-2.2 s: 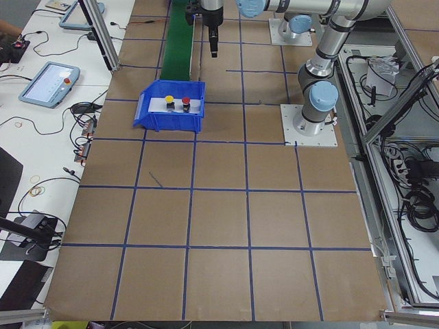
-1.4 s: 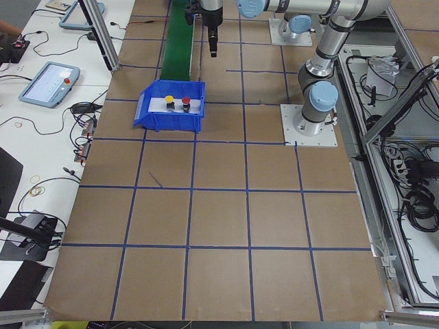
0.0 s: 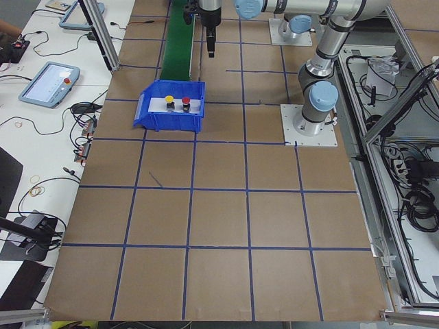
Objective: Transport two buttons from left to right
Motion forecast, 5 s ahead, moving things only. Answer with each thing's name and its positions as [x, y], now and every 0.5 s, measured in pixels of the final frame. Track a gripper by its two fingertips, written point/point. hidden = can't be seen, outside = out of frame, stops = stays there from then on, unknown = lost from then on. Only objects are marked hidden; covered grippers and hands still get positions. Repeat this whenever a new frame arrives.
red push button: [186, 104] [186, 104] [186, 104] [186, 104] [186, 104] [186, 104] [186, 104] [186, 104] [186, 103] [185, 100] [189, 77]
robot's left gripper: [212, 58]/[212, 44] [209, 60]/[210, 46] [184, 84]/[187, 70] [180, 100]/[181, 86] [187, 107]/[187, 94] [189, 109]/[190, 97] [189, 105]/[189, 99] [188, 105]/[188, 97] [187, 105]/[187, 98] [187, 99]/[188, 93] [190, 77]/[191, 70]

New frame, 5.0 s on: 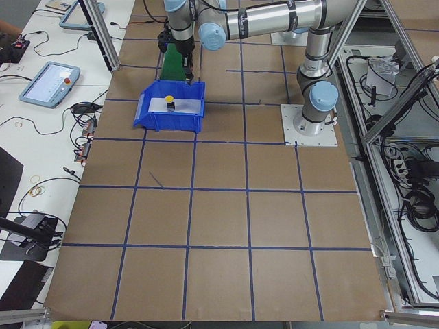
red push button: [189, 77] [183, 73] [177, 70] [174, 70] [174, 71] [174, 70] [174, 68] [174, 66] hidden hidden hidden
robot's left gripper: [190, 76]/[191, 70] [181, 65]/[180, 58] [177, 65]/[176, 58] [176, 70]/[175, 63] [176, 72]/[175, 66] [176, 69]/[174, 56] [173, 75]/[170, 60] [167, 94]/[167, 79] [167, 105]/[169, 91] [171, 109]/[173, 95] [168, 109]/[169, 96]

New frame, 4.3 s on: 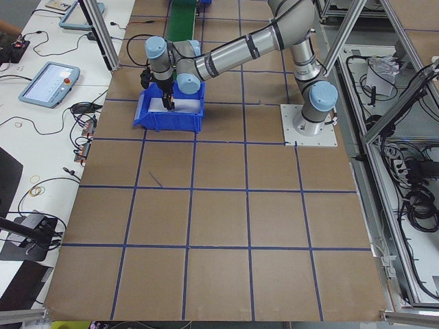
yellow push button: [169, 103] [169, 103] [169, 103] [170, 97] [171, 90] [170, 82] [169, 73] [168, 65] [170, 67] stops
robot's left gripper: [170, 109]/[172, 95] [169, 109]/[170, 95] [169, 108]/[170, 98] [169, 105]/[169, 99] [171, 94]/[171, 88] [171, 73]/[170, 67] [171, 66]/[170, 61] [168, 68]/[168, 62] [170, 71]/[170, 65] [172, 72]/[172, 67] [173, 72]/[173, 61]

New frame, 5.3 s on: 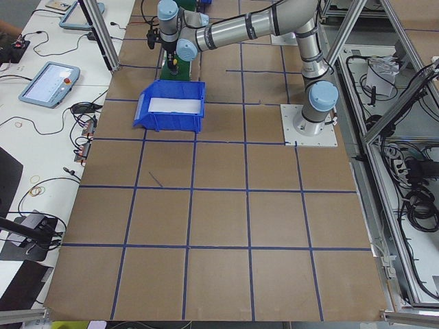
red push button: hidden [177, 45] [177, 43] [177, 41] [177, 40] [178, 38] [178, 37] [178, 35] [178, 34] stops
yellow push button: [174, 66] [174, 65] [174, 63] [174, 61] [174, 59] [174, 57] [174, 55] [175, 54] [175, 52] stops
robot's left gripper: [171, 68]/[171, 57] [171, 60]/[170, 47] [182, 56]/[182, 42] [196, 58]/[192, 44] [205, 60]/[199, 46] [207, 59]/[202, 45] [207, 58]/[202, 45] [207, 56]/[202, 42] stops
robot's right gripper: outside outside outside outside outside outside outside outside outside [204, 4]/outside [198, 11]/[198, 1]

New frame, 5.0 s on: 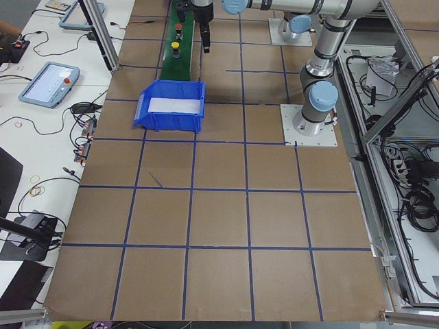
red push button: [178, 31] [179, 30] [179, 28] [179, 27] [180, 26] [180, 25] [180, 23] [180, 22] [180, 21] hidden hidden
yellow push button: [176, 49] [176, 48] [176, 46] [176, 44] [176, 43] [177, 41] [177, 40] [177, 38] [177, 36] stops
robot's right gripper: [198, 11]/[197, 2] [198, 8]/[190, 1] [194, 1]/outside [193, 2]/[179, 0] [194, 3]/[180, 2] [192, 7]/[178, 5] [191, 11]/[177, 10] [191, 11]/[177, 10] [191, 11]/[177, 10] [191, 11]/[177, 10] [188, 11]/[174, 8]

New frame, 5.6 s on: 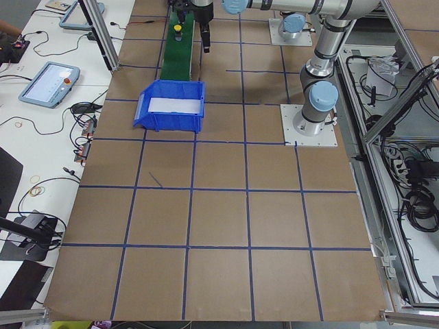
yellow push button: [178, 32] [178, 31] [178, 29] [178, 28] [178, 27] [179, 25] [179, 24] [180, 23] [180, 21] stops
robot's right gripper: [188, 13]/[174, 12] [188, 14]/[174, 13] [188, 15]/[174, 13] [187, 15]/[175, 14] [185, 15]/[179, 14] outside outside outside outside outside outside

